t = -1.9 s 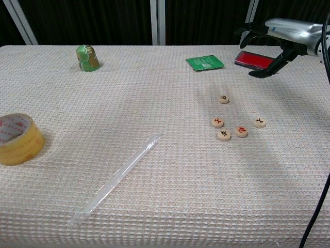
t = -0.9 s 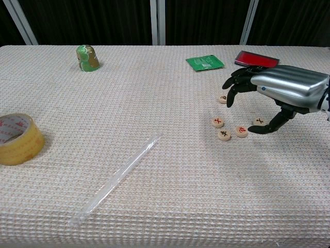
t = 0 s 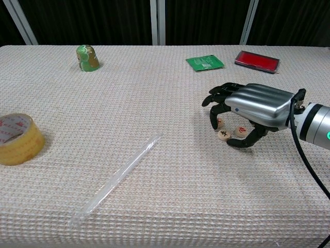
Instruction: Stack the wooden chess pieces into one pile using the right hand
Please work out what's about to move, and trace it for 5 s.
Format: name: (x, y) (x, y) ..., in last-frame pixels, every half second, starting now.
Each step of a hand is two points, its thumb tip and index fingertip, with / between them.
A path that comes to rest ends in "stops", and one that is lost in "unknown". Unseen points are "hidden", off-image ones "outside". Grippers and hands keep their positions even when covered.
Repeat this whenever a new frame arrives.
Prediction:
wooden chess piece with black character: (224, 135) (223, 132) (219, 123) (218, 119) stops
right hand: (227, 142)/(215, 129) (226, 138)/(217, 128) (221, 129)/(213, 120) (219, 125)/(211, 116) (220, 125)/(212, 117) (221, 125)/(209, 115) (245, 99)/(227, 84) (226, 104)/(214, 90) (225, 104)/(217, 95) (224, 100)/(218, 93) (229, 108)/(221, 102)

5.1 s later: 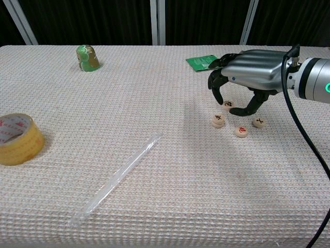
wooden chess piece with black character: (228, 105) (220, 115) stops
wooden chess piece with red character: (241, 131) (241, 131) (241, 131) (241, 131) (241, 131) (241, 131) (241, 131) (241, 131) (241, 131) (236, 125) (224, 111)
right hand: (230, 111)/(221, 104) (222, 121)/(213, 114) (223, 121)/(214, 114) (222, 122)/(213, 115) (222, 121)/(212, 114) (229, 119)/(214, 108) (257, 119)/(235, 95) (253, 139)/(239, 124) (244, 138)/(234, 127) (238, 131)/(229, 123) (226, 117)/(217, 110)

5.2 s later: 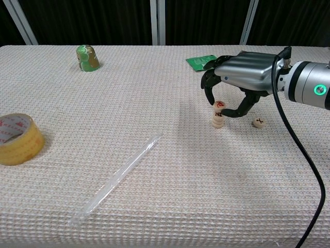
wooden chess piece with red character: (220, 106) (219, 111) (218, 112) stops
wooden chess piece with black character: (260, 122) (260, 122) (260, 122) (260, 122) (260, 122) (260, 122) (260, 122) (256, 117) (239, 100) (220, 107) (219, 108)
right hand: (222, 112)/(212, 104) (221, 117)/(212, 110) (220, 117)/(211, 110) (223, 114)/(211, 104) (227, 108)/(211, 95) (267, 129)/(253, 112) (259, 129)/(250, 120) (257, 123)/(249, 115) (240, 107)/(231, 99) (222, 113)/(213, 106) (220, 113)/(211, 107)

